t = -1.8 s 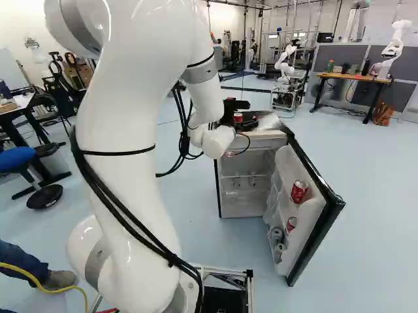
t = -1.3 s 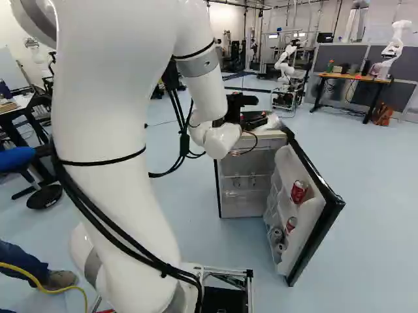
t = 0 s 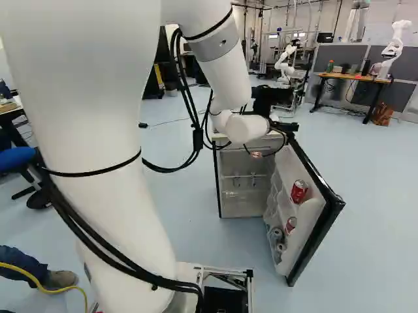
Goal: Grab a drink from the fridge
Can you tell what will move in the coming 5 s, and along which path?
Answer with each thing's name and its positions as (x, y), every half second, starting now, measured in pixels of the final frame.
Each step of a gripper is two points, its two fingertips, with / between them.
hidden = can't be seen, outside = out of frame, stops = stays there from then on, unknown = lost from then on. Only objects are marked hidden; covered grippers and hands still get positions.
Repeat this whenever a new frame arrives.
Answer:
black mini fridge door: (301, 206) (301, 206) (301, 206) (301, 206) (301, 206) (301, 206) (301, 206) (301, 206) (301, 206) (301, 206) (276, 203)
black gripper with orange fingertips: (267, 121)/(295, 124) (278, 124)/(308, 130) (287, 128)/(321, 139) (294, 133)/(329, 147) (300, 138)/(338, 155) (308, 147)/(346, 166) (311, 152)/(350, 172) (314, 157)/(354, 177) (317, 162)/(358, 183) (314, 162)/(352, 188) (301, 171)/(335, 193)

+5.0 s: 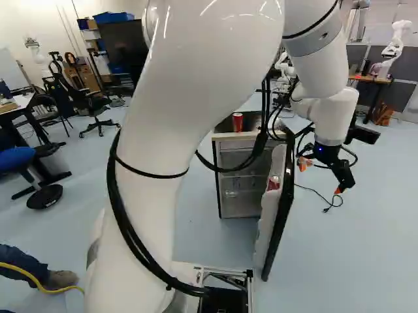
black mini fridge door: (276, 203) (259, 194) (251, 185) (252, 177) stops
black gripper with orange fingertips: (301, 171)/(335, 193) (288, 171)/(320, 192) (276, 172)/(307, 192) (266, 171)/(298, 189) (262, 164)/(294, 179) (256, 158)/(288, 167) (247, 154)/(279, 160) (238, 151)/(269, 154) (230, 147)/(261, 150) (223, 143)/(253, 146) (222, 147)/(252, 150)

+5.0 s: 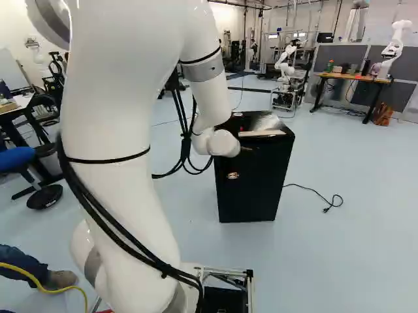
black gripper with orange fingertips: (222, 147)/(252, 150) (222, 149)/(251, 152) (222, 149)/(252, 151) (222, 148)/(252, 151) (222, 147)/(252, 150) (220, 140)/(249, 142) (217, 133)/(246, 134) (217, 127)/(245, 126) (220, 125)/(247, 124) (223, 123)/(250, 122) (228, 121)/(249, 120)

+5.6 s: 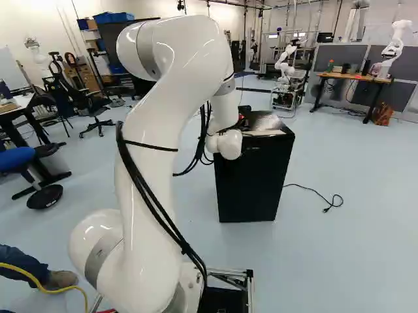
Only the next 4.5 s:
red soda can: (238, 121) (238, 116) (237, 112) (236, 112) (228, 113) (220, 115) (210, 123) (199, 134) (193, 145) (191, 151)
black gripper with orange fingertips: (233, 120)/(244, 120) (233, 115)/(244, 115) (232, 110)/(244, 110) (231, 110)/(243, 110) (223, 112)/(235, 112) (214, 113)/(227, 113) (204, 121)/(218, 121) (193, 132)/(208, 133) (187, 143)/(202, 143) (184, 148)/(200, 149)

